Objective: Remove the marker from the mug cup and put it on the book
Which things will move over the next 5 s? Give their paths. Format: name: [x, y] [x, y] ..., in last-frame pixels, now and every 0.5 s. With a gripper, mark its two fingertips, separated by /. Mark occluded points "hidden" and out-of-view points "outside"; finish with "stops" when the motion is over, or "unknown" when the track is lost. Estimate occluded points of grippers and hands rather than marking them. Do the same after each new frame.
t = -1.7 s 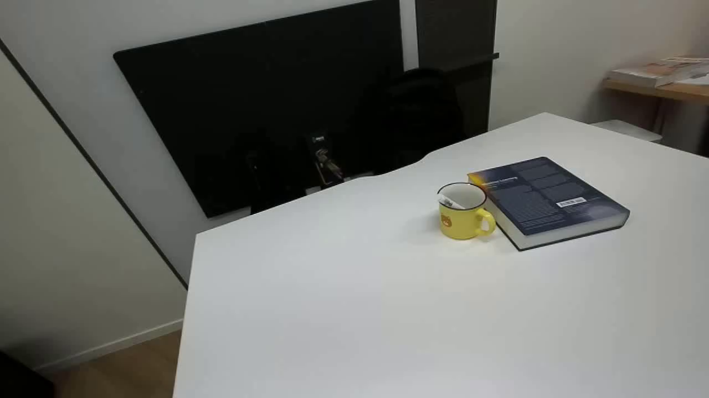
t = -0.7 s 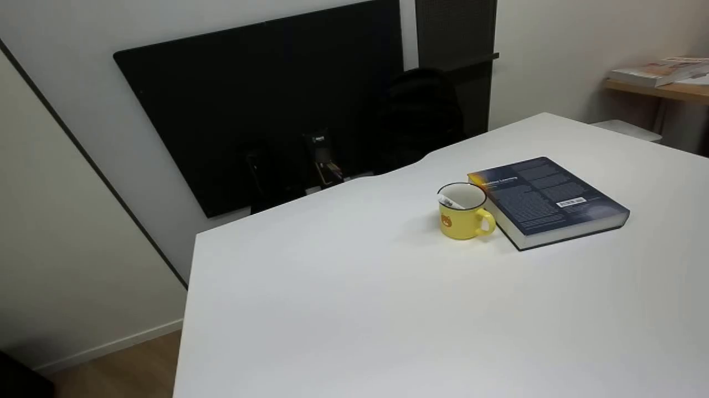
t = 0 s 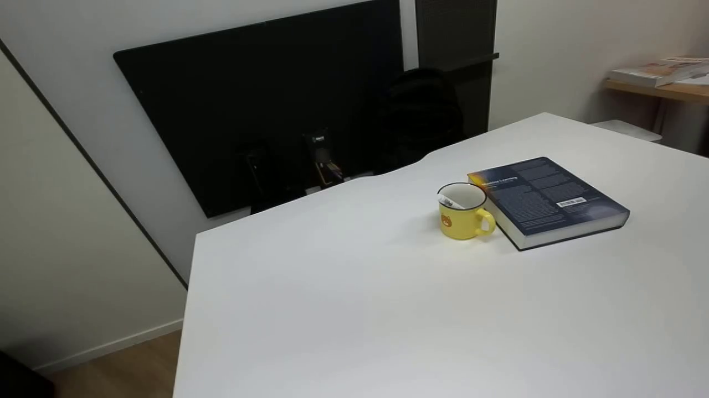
gripper: outside outside outside outside [705, 82]/outside [574, 137]/[583, 186] [492, 157]/[492, 199] [450, 175]/[450, 216] [446, 181]/[446, 219] [440, 182]/[441, 220] [443, 177]/[443, 215]

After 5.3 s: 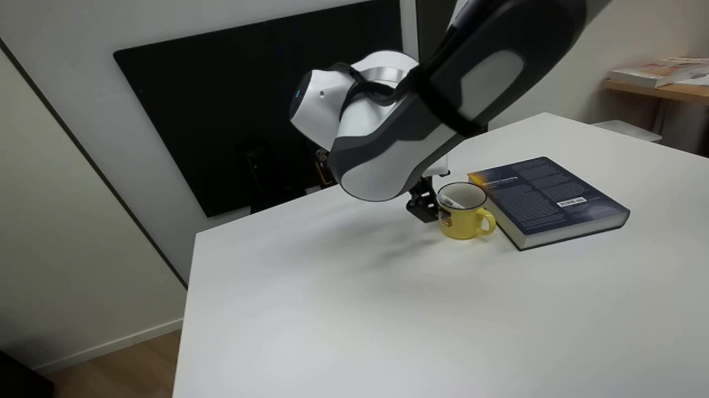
white marker with blue cap: [458, 209] [458, 209] [458, 206] [463, 204] [462, 174] [474, 147] [515, 138] [543, 170] [555, 189] stops
gripper: [445, 176]/[445, 214] [445, 177]/[445, 214] [445, 188]/[446, 206] [448, 191]/[449, 199] [450, 162]/[449, 169] [462, 132]/[461, 139] [502, 125]/[501, 131] [528, 163]/[530, 170] [533, 171]/[538, 190] [512, 142]/[512, 176] [510, 138]/[496, 172]

